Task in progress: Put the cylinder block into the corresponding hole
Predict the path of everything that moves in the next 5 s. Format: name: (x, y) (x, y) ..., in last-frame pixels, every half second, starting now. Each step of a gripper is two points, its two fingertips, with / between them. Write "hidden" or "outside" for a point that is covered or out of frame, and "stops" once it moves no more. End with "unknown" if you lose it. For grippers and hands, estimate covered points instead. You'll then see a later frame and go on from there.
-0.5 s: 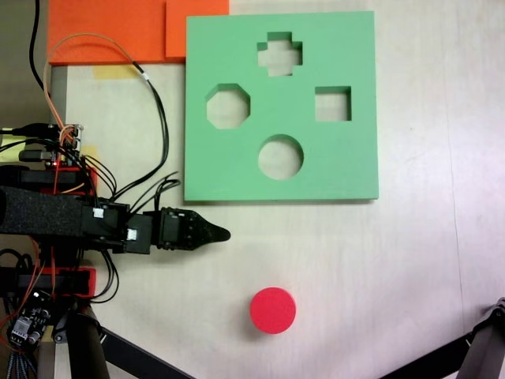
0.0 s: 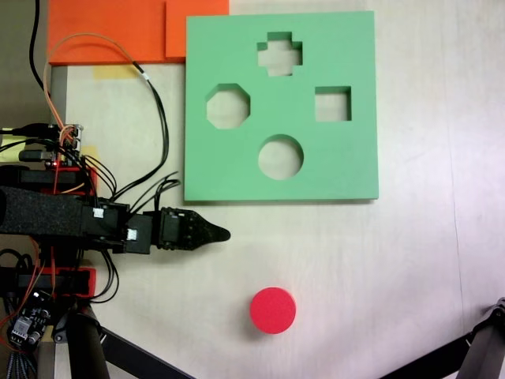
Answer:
red cylinder block: (273, 310) (273, 310) (273, 310) (273, 310) (273, 310) (277, 306) (279, 296) (277, 204) (275, 151) (282, 149) (278, 146)
black robot gripper: (229, 236)/(230, 235) (234, 229)/(230, 251) (239, 222)/(229, 267) (251, 240)/(229, 295) (275, 266)/(245, 320) (295, 278)/(265, 330) (302, 276)/(277, 326) (291, 181)/(291, 233) (282, 124)/(297, 177) (288, 123)/(303, 174) (284, 119)/(300, 171)

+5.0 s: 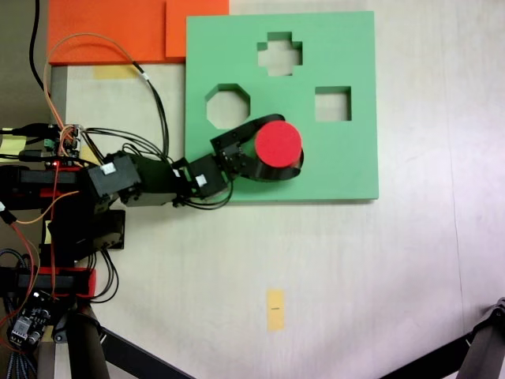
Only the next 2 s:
black robot gripper: (284, 119)/(300, 171) (269, 151)/(285, 196) (253, 183)/(270, 221) (238, 216)/(256, 246) (238, 232)/(239, 231)

